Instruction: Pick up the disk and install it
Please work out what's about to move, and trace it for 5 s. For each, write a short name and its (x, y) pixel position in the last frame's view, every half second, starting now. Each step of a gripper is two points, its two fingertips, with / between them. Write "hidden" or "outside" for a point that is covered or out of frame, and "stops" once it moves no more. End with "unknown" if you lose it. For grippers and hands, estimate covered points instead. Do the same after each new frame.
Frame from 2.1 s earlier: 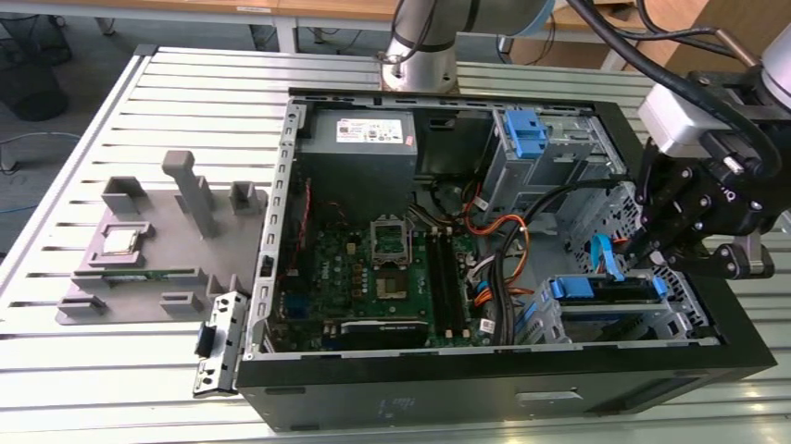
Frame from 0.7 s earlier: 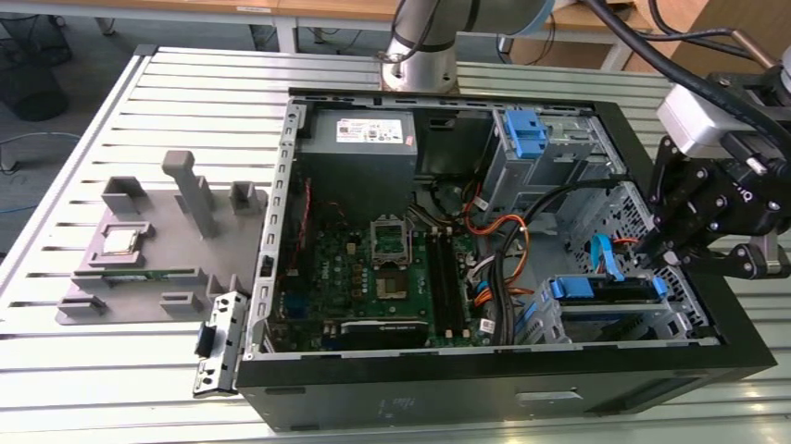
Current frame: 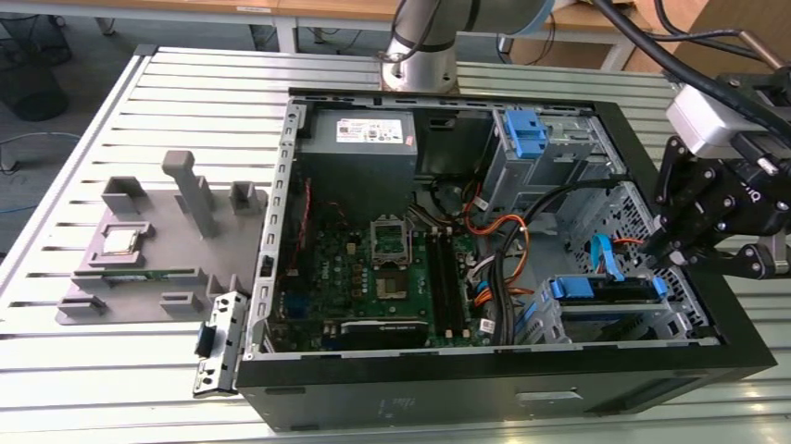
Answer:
gripper: (649, 251)/(655, 264) (656, 251)/(662, 264) (657, 249)/(664, 262) (655, 244)/(661, 257) (651, 239)/(658, 251) (649, 236)/(655, 248) (651, 235)/(657, 247) (655, 235)/(661, 247) (657, 237)/(663, 248) (656, 238)/(661, 250) (650, 238)/(656, 250)

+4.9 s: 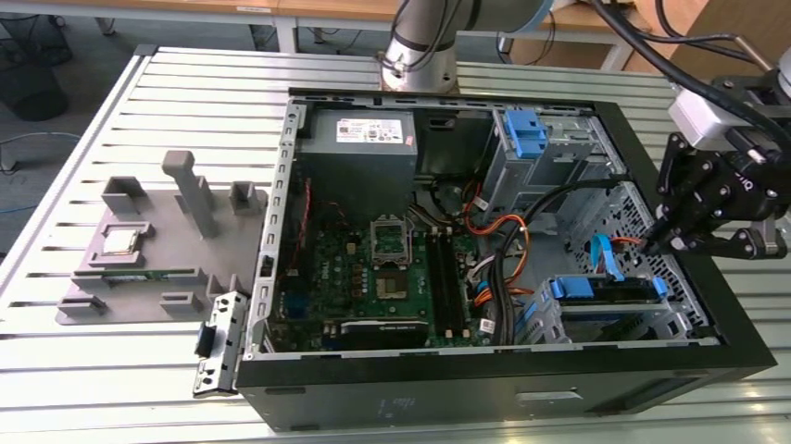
gripper: (652, 238)/(657, 250) (643, 239)/(648, 250) (641, 238)/(647, 249) stops

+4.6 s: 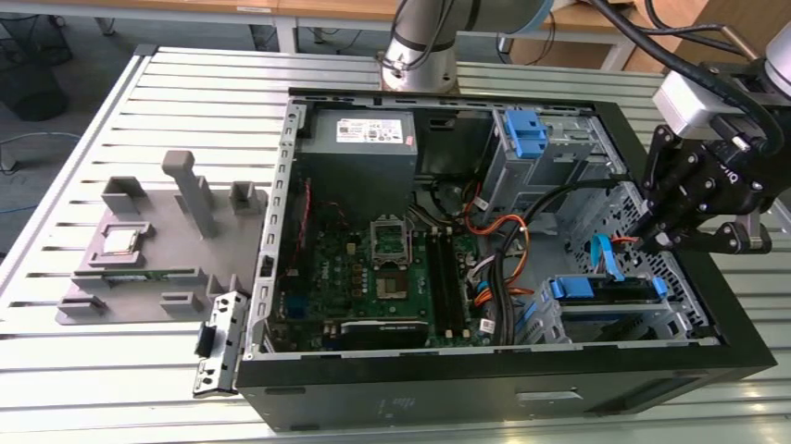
gripper: (637, 234)/(642, 246) (637, 234)/(642, 246) (642, 234)/(648, 246) (649, 235)/(654, 247) (651, 235)/(657, 247) (654, 235)/(660, 247) (655, 235)/(661, 247) (656, 236)/(661, 247) (659, 241)/(659, 241) (659, 241)/(659, 241) (653, 220)/(673, 259)

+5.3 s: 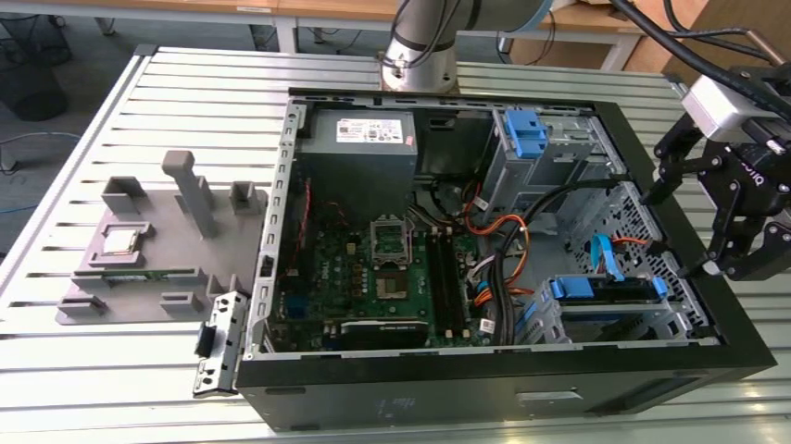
gripper: (649, 205)/(684, 271) (650, 205)/(684, 271) (650, 205)/(685, 271) (650, 205)/(684, 271) (650, 213)/(678, 266) (652, 220)/(672, 261) (654, 228)/(667, 254) (656, 233)/(665, 250) (656, 233)/(665, 250) (655, 234)/(664, 251) (648, 234)/(657, 252)

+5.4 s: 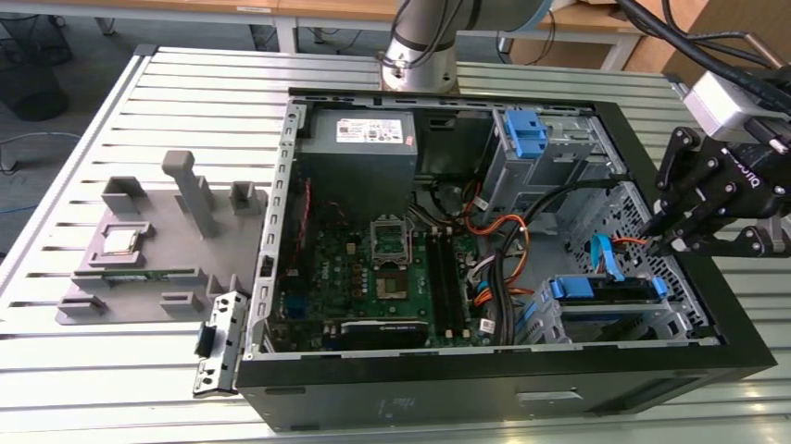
gripper: (647, 234)/(656, 252) (647, 234)/(656, 252) (650, 240)/(653, 246) (647, 240)/(650, 246) (647, 240)/(650, 246) (647, 240)/(650, 245) (648, 242)/(651, 248) (646, 245)/(649, 251) (646, 250)/(649, 256) (643, 254)/(645, 260) (645, 260)/(648, 266)

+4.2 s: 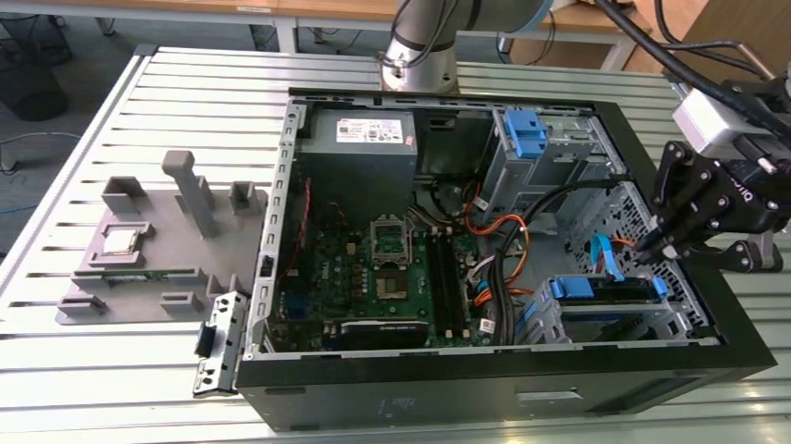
gripper: (645, 251)/(647, 257) (643, 256)/(646, 262) (645, 261)/(648, 267) (644, 262)/(646, 268) (644, 264)/(647, 270) (644, 266)/(647, 272) stops

